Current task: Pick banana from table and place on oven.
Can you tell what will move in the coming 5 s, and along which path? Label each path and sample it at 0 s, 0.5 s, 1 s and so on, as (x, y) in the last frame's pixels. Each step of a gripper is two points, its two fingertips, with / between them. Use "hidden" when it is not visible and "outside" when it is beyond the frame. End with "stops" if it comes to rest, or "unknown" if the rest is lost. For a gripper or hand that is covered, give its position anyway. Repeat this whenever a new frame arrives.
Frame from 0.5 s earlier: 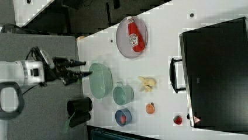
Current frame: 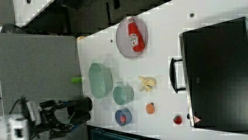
peeled yellow toy banana: (147, 84) (147, 84) (147, 84) (147, 83) (146, 81) (145, 79) (131, 78) (106, 77) (96, 77) (167, 80) (195, 77)
black robot gripper: (77, 103)/(83, 123) (100, 95)/(107, 112) (123, 87)/(131, 100) (136, 81)/(144, 92) (138, 80)/(144, 88) (140, 78)/(144, 83) (127, 77)/(130, 81) (101, 76)/(105, 81) (92, 75)/(95, 82) (163, 78)/(166, 84) (189, 74)/(195, 84)

